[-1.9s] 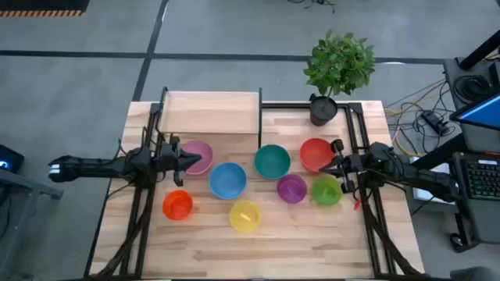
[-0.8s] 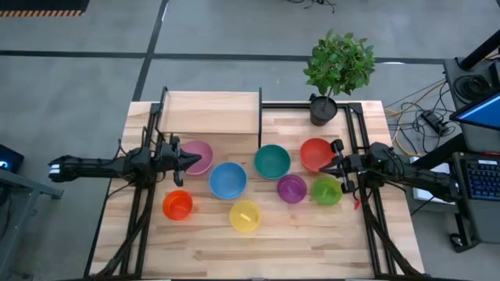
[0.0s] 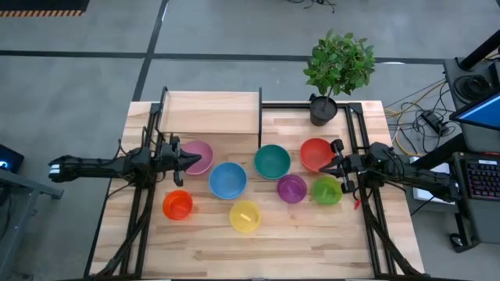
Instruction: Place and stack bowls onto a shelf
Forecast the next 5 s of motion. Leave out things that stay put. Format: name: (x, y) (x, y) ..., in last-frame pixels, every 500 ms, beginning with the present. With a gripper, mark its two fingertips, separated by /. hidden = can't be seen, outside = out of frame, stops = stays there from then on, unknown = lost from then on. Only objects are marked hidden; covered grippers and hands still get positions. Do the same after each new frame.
robot's left gripper: (201, 157)/(201, 157) (201, 157)/(201, 157) (192, 147)/(192, 147) (192, 146)/(192, 146) (191, 144)/(191, 144) (193, 146)/(193, 146) (191, 141)/(191, 141) (182, 131)/(182, 131) stops
robot's right gripper: (317, 172)/(317, 172) (317, 172)/(317, 172) (321, 161)/(321, 161) (305, 151)/(305, 151) (285, 160)/(285, 160) (278, 178)/(278, 178) (295, 182)/(295, 182) (294, 197)/(294, 197) (295, 210)/(295, 210) (288, 207)/(288, 207) (288, 213)/(290, 205)

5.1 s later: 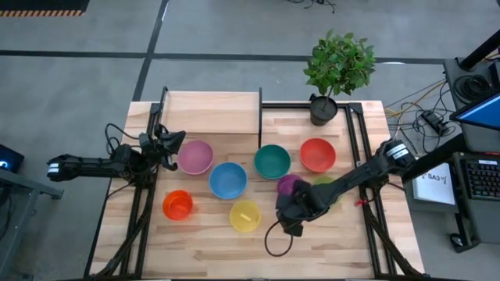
translucent purple bowl: (292, 189) (291, 189) (289, 191) (268, 175) (250, 150) (242, 127) (235, 108) stops
robot's left gripper: (185, 132)/(185, 132) (186, 133)/(186, 133) (184, 132)/(184, 132) (185, 132)/(185, 132) (182, 131)/(182, 131) (182, 131)/(182, 131) (183, 131)/(183, 131) (183, 134)/(183, 134) (190, 148)/(190, 148) (228, 175)/(228, 175) (222, 201)/(222, 201)
robot's right gripper: (287, 214)/(289, 205) (282, 207)/(283, 200) (286, 205)/(286, 205) (269, 202)/(269, 202) (237, 139)/(237, 139) (235, 119)/(235, 119) (233, 120)/(234, 116) (244, 145)/(244, 141) (268, 189)/(267, 184) (287, 185)/(286, 181) (289, 192)/(288, 187)

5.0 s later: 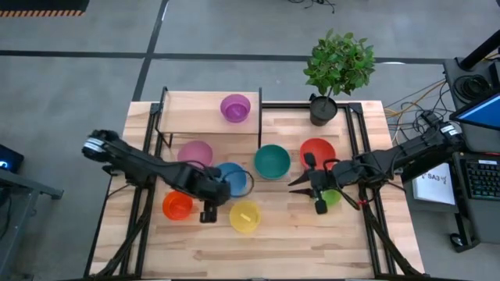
blue bowl: (228, 180) (228, 180) (228, 180) (228, 180) (223, 171) (208, 128) (185, 101) stops
robot's left gripper: (222, 201)/(222, 201) (226, 192)/(225, 201) (228, 193)/(227, 203) (225, 198)/(225, 200) (223, 197)/(223, 197) (208, 142)/(208, 142) (193, 115)/(193, 115) (193, 118)/(194, 118) (193, 113)/(196, 117) (200, 112)/(204, 118) (222, 144)/(224, 151)
robot's right gripper: (289, 192)/(288, 187) (290, 194)/(289, 189) (291, 196)/(290, 191) (291, 195)/(289, 191) (291, 195)/(289, 191) (291, 196)/(290, 191) (291, 196)/(290, 191) (291, 196)/(290, 191) (291, 195)/(290, 191) (285, 189)/(285, 185) (270, 195)/(270, 190)

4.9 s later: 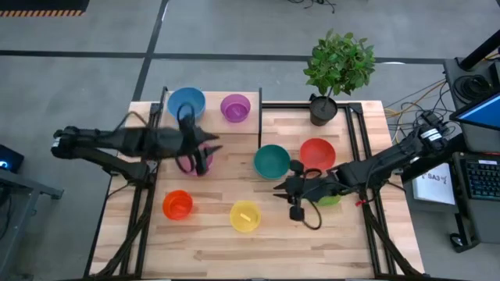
translucent yellow bowl: (245, 216) (245, 216) (245, 216) (245, 216) (245, 216) (245, 216) (245, 216) (245, 216) (244, 215) (237, 211) (232, 163)
robot's left gripper: (220, 138)/(222, 145) (216, 147)/(219, 154) (208, 147)/(211, 153) (206, 147)/(209, 153) (207, 147)/(209, 154) (207, 147)/(209, 154) (207, 147)/(209, 154) (207, 147)/(209, 154) (207, 147)/(210, 154) (207, 147)/(209, 154) (203, 144)/(205, 150)
robot's right gripper: (273, 194)/(273, 190) (257, 195)/(257, 191) (241, 200)/(242, 196) (232, 201)/(233, 193) (237, 201)/(238, 191) (238, 203)/(239, 193) (238, 203)/(239, 193) (238, 207)/(239, 198) (237, 203)/(237, 201) (235, 196)/(235, 196) (235, 148)/(235, 148)

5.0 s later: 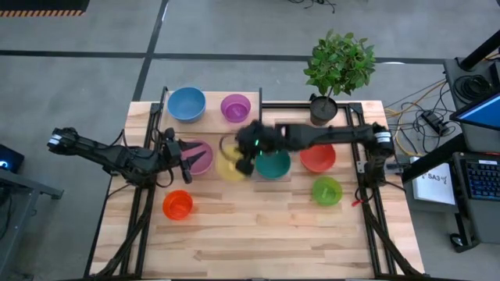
translucent yellow bowl: (232, 163) (234, 124) (235, 105) stops
robot's left gripper: (203, 144)/(205, 150) (202, 144)/(205, 150) (202, 144)/(205, 150) (202, 144)/(205, 150) (202, 144)/(205, 151) (203, 145)/(205, 152) (210, 152)/(211, 159) (217, 170)/(219, 176) (204, 169)/(207, 172) (201, 168)/(207, 174) (207, 169)/(211, 173)
robot's right gripper: (235, 148)/(235, 148) (242, 95)/(242, 95) (243, 93)/(243, 93) (243, 93)/(246, 91) (238, 99)/(241, 96) (244, 137)/(244, 137) (267, 173)/(267, 173) (281, 178)/(281, 178) (285, 179)/(285, 179) (285, 183)/(285, 183) (285, 183)/(285, 183)

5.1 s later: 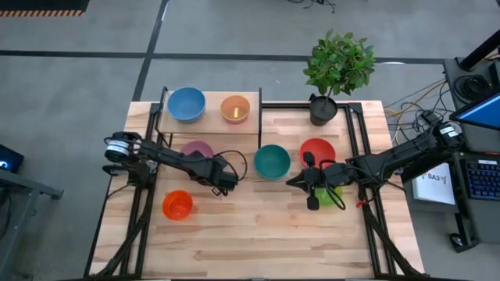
pink bowl: (196, 158) (203, 162) (197, 136) (190, 110) (187, 95) (187, 97) (190, 101) stops
robot's left gripper: (208, 170)/(210, 173) (213, 180)/(213, 180) (209, 166)/(209, 166) (198, 129)/(198, 129) (192, 112)/(192, 112) (193, 110)/(194, 111) (194, 108)/(196, 112) (192, 106)/(194, 111) (191, 96)/(197, 108) (199, 89)/(199, 89) (200, 105)/(200, 105)
robot's right gripper: (286, 183)/(286, 183) (288, 194)/(288, 194) stops

